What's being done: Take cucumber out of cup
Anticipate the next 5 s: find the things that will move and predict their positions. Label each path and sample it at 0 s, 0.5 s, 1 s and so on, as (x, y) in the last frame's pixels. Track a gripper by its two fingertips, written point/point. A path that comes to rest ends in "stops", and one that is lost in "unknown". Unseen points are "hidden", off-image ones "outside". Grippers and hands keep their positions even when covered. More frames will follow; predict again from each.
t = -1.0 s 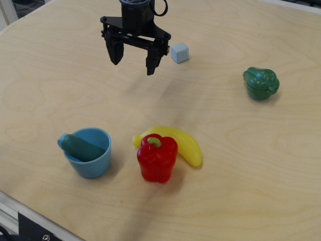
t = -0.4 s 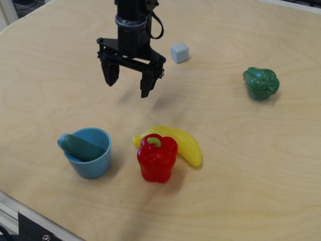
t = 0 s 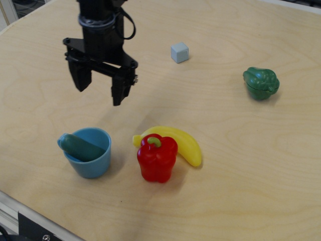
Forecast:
green cucumber: (83, 149) (83, 149) (83, 149) (83, 149) (83, 148) (84, 116) (105, 79) (153, 70) (191, 72) (195, 73) (198, 72)
black robot gripper: (81, 91)/(116, 105) (47, 119)/(82, 139) (38, 148)/(70, 172) (47, 151)/(74, 170) (55, 155)/(73, 166) (52, 123)/(71, 132) (76, 83)/(95, 91) (129, 72)/(145, 80) (170, 74)/(185, 82) (175, 80)/(191, 88) (170, 77)/(195, 90)

